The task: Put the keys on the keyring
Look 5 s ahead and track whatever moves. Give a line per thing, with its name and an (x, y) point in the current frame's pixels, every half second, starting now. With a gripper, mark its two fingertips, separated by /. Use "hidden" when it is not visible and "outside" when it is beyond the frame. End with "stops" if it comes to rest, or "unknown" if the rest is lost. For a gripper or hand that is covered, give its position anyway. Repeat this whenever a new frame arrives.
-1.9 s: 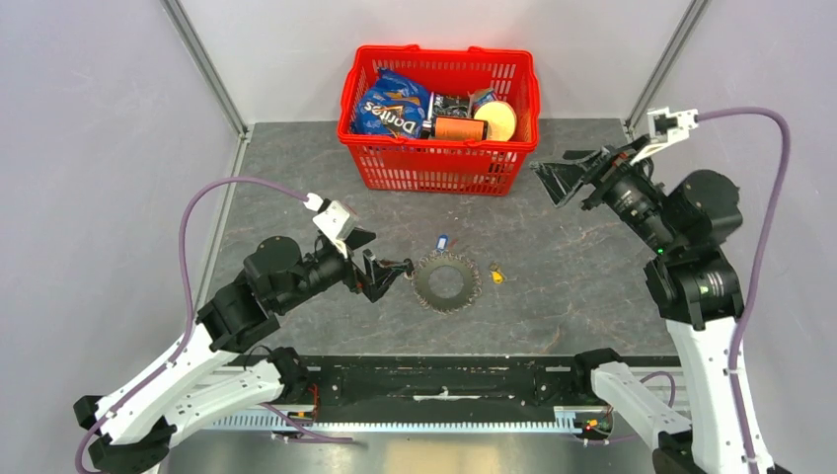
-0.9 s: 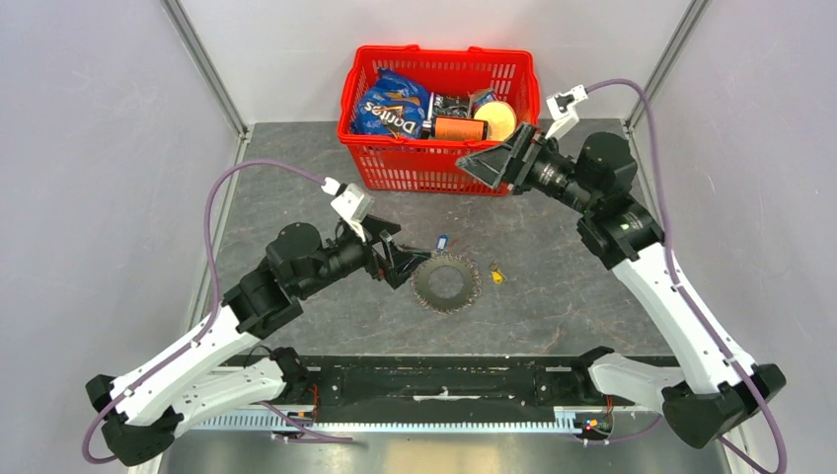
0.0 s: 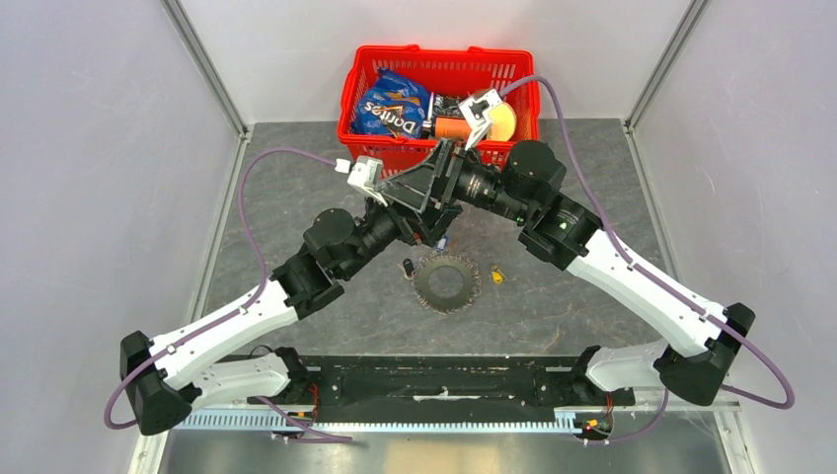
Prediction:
robot's left gripper: (431, 198)/(459, 206) (438, 201)/(467, 220) (421, 223)/(453, 243) (427, 253)/(455, 271) (433, 270)/(462, 281) (414, 273)/(443, 282) (401, 289)/(423, 295) (413, 296)/(422, 298) (412, 294)/(423, 298) (421, 288)/(432, 292) (456, 273)/(467, 278)
robot's right gripper: (379, 184)/(397, 178) (442, 188)/(477, 176) (493, 221)/(532, 212) (491, 260)/(527, 254) (507, 273)/(544, 271) (508, 277)/(545, 275) (505, 280)/(542, 277) (503, 282)/(539, 280) stops

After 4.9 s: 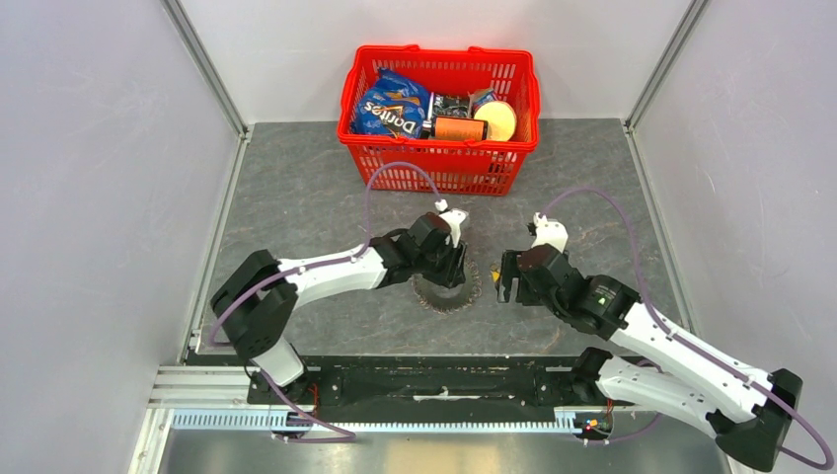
large metal keyring disc: (446, 282) (446, 282) (446, 282) (446, 282) (446, 282) (446, 282) (445, 283) (471, 277) (466, 302) (443, 313) (428, 321)
robot's left gripper: (452, 274)/(463, 279) (471, 268)/(482, 272) (468, 264)/(478, 268) (469, 269)/(478, 272) (471, 267)/(480, 271) (475, 269)/(476, 269) (474, 268)/(474, 268) (479, 262)/(479, 262) (474, 278)/(474, 278) (454, 286)/(454, 286) (416, 297)/(416, 297)
robot's right gripper: (499, 284)/(533, 283) (511, 288)/(544, 289) (511, 289)/(545, 290) (511, 289)/(544, 290) (511, 290)/(545, 291) (511, 290)/(545, 291) (510, 292)/(543, 292) (500, 290)/(531, 286) (494, 295)/(517, 278) (500, 272)/(526, 259) (501, 265)/(531, 262)

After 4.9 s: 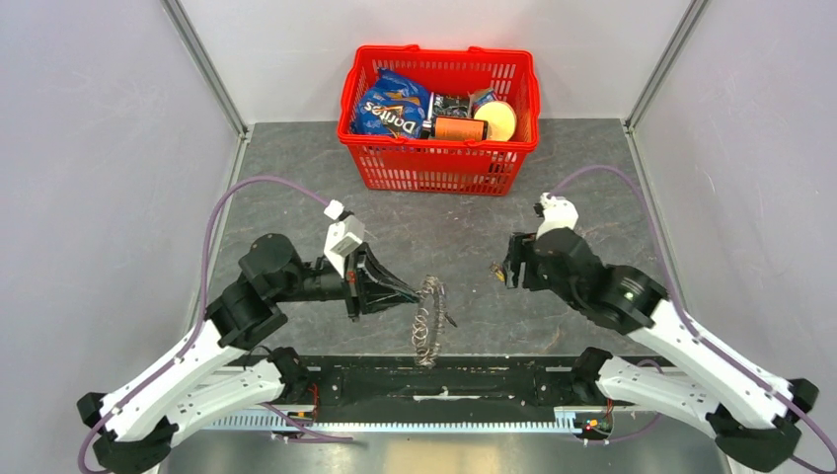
large metal keyring disc: (429, 321) (419, 327) (410, 331) (408, 330) (399, 331) (403, 333) (399, 334) (402, 332) (409, 330) stops
yellow key: (498, 274) hidden hidden hidden (502, 275) (500, 275) (505, 272) hidden (497, 245) (483, 256) (473, 285)
robot's left gripper: (420, 296)/(420, 296) (402, 302)/(402, 302) (399, 307)/(399, 307) (400, 308)/(400, 308) (400, 308)/(400, 308) (400, 308)/(400, 308) (399, 309)/(399, 309) (399, 309)/(399, 309) (400, 309)/(400, 309) (405, 310)/(405, 310) (411, 309)/(411, 309)
robot's right gripper: (504, 265)/(533, 262) (492, 258)/(516, 262) (490, 262)/(507, 268) (490, 261)/(503, 266) (494, 259)/(505, 263) (496, 259)/(502, 261) (499, 260)/(499, 260) (498, 251)/(498, 251) (503, 239)/(503, 239) (487, 237)/(487, 237) (469, 272)/(469, 272)

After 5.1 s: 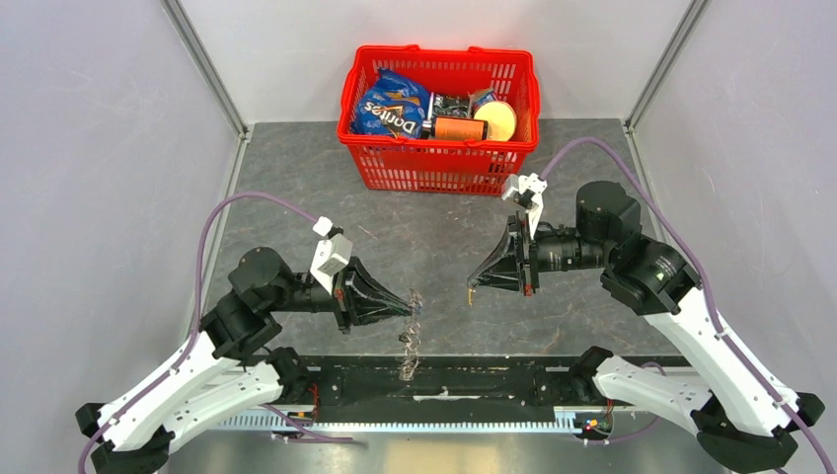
large metal keyring disc: (412, 335) (420, 332) (428, 328) (430, 328) (427, 330) (425, 331) (423, 332) stops
yellow key: (471, 295) (456, 303) (442, 311) (435, 310) (431, 309) (430, 311) (428, 311) (424, 315) (421, 318) stops
robot's right gripper: (469, 280)/(469, 280) (457, 298)/(457, 298) (439, 303)/(439, 303) (429, 296)/(429, 296) (425, 293)/(425, 293) (427, 292)/(427, 292) (430, 296)/(430, 296) (431, 302)/(431, 293) (427, 299)/(426, 289) (425, 311)/(423, 301) (421, 313)/(420, 308)

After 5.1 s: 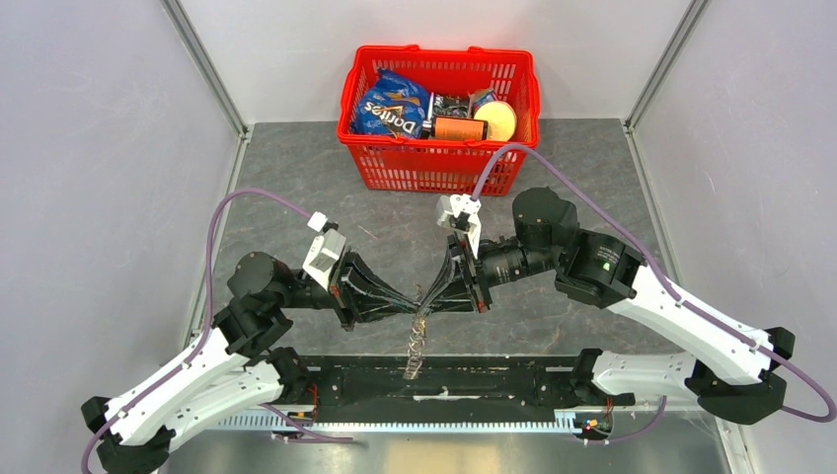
large metal keyring disc: (417, 334) (421, 337) (430, 348) (427, 347) (425, 348) (423, 347) (419, 341) (416, 336) stops
yellow key: (421, 325) (424, 328) (433, 340) (432, 338) (430, 336) (427, 334) (422, 328) stops
robot's left gripper: (418, 305)/(418, 305) (420, 309)/(420, 309) (422, 310)/(420, 319) (426, 314)/(424, 322) (425, 320)/(425, 320) (421, 319)/(421, 319) (416, 314)/(416, 314) (414, 306)/(414, 306) stops
robot's right gripper: (420, 309)/(420, 309) (423, 312)/(423, 312) (429, 325)/(429, 325) (428, 324)/(428, 324) (428, 325)/(428, 325) (425, 326)/(425, 321) (429, 319)/(428, 305) (424, 317)/(423, 304) (422, 314)/(421, 304) (419, 307)/(419, 304) (417, 306)/(417, 306)

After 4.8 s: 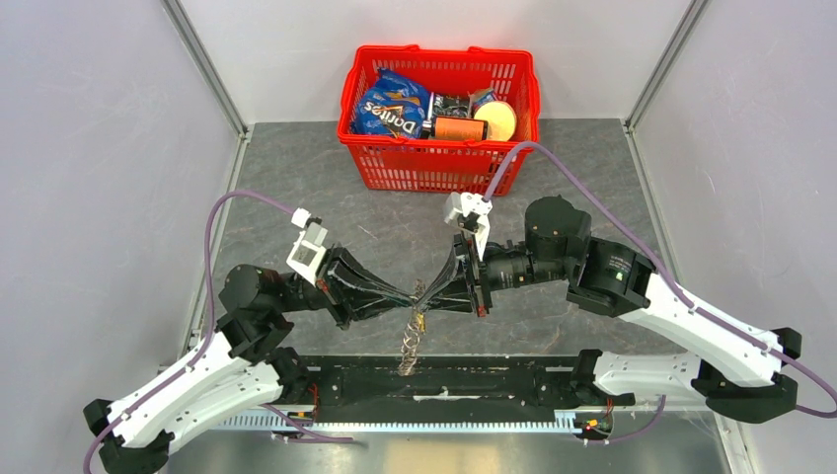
large metal keyring disc: (413, 330) (420, 344) (423, 353) (426, 360) (424, 360) (421, 360) (416, 356) (408, 346) (404, 344) (406, 344) (408, 338)
yellow key: (420, 319) (425, 331) (427, 339) (428, 346) (426, 346) (423, 346) (420, 342) (416, 332) stops
robot's left gripper: (413, 298)/(413, 298) (418, 310)/(416, 315) (416, 321)/(414, 327) (416, 322)/(414, 328) (417, 322)/(416, 328) (416, 326)/(415, 330) (415, 329)/(415, 329) (408, 319)/(408, 319) (408, 315)/(408, 315) (408, 312)/(408, 312) (407, 306)/(407, 306)
robot's right gripper: (418, 304)/(418, 304) (423, 316)/(423, 316) (427, 327)/(427, 327) (426, 335)/(426, 335) (419, 333)/(419, 333) (417, 334)/(417, 334) (417, 334)/(417, 334) (421, 333)/(420, 319) (419, 325)/(418, 312) (416, 319)/(416, 319) (415, 319)/(415, 319)

